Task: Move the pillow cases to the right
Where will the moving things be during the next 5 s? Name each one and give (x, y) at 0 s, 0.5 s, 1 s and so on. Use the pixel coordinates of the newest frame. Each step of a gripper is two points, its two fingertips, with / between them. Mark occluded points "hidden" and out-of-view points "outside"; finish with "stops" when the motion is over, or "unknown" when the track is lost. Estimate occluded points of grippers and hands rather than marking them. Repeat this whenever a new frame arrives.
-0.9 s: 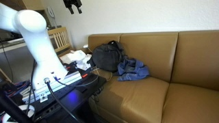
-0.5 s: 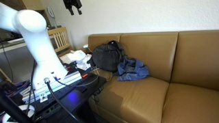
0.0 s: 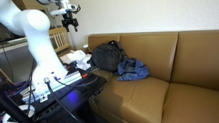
white and grey pillow cases: (78, 59) (78, 59) (78, 59) (78, 59) (78, 59) (78, 59) (79, 60) (80, 60) (81, 58) (83, 55) (85, 52)
gripper: (77, 31)/(69, 32) (75, 36)/(68, 37) (79, 43)/(72, 43) (79, 46)/(73, 47) (79, 50)/(73, 50) (78, 56)/(72, 57) (80, 57)/(75, 59) (81, 58)/(79, 59) (82, 55)/(81, 55) (86, 44)/(85, 44) (87, 43)/(86, 43)

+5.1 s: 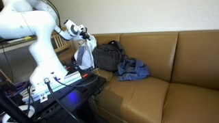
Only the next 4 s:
white and grey pillow cases: (85, 52) (98, 40) (104, 36) (121, 34) (123, 40) (125, 55) (126, 61) (126, 63) (127, 65)
gripper: (90, 40)/(89, 40) (100, 27)/(99, 27) (106, 23)/(105, 23) (121, 20)/(121, 20) (122, 29)/(122, 28) (123, 50)/(124, 49) (129, 59)/(130, 58) (128, 48)/(132, 44) (122, 30)/(124, 25)

